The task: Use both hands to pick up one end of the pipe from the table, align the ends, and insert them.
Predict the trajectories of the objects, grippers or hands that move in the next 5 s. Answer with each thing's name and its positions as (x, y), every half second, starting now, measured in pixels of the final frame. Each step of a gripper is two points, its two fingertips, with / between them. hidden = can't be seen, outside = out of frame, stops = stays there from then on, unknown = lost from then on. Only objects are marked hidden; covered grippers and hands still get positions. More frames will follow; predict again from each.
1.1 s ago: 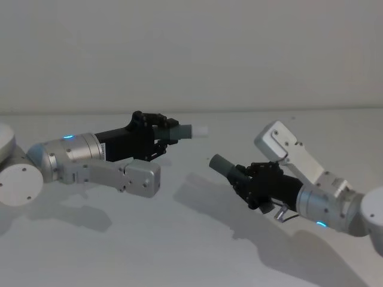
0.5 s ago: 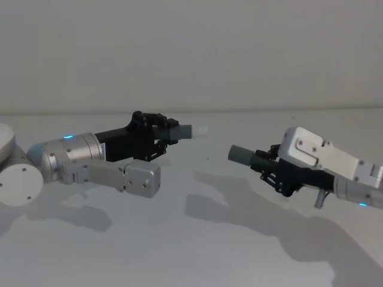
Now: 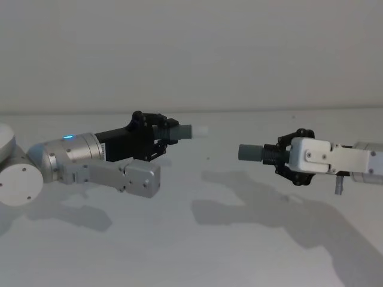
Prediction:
gray pipe: (272, 155) (269, 142) (261, 138) (253, 134) (247, 132) (244, 132) (242, 131) (240, 130) (238, 129) (236, 130) (235, 132)
robot's right gripper: (265, 159)/(266, 149) (263, 147)/(262, 136) (253, 141)/(252, 131) (244, 138)/(243, 127) (239, 138)/(239, 127) (236, 138)/(236, 127) (234, 138)/(234, 127) (233, 136)/(232, 125) (231, 134)/(231, 123) (228, 136)/(228, 126) (227, 137)/(227, 126)

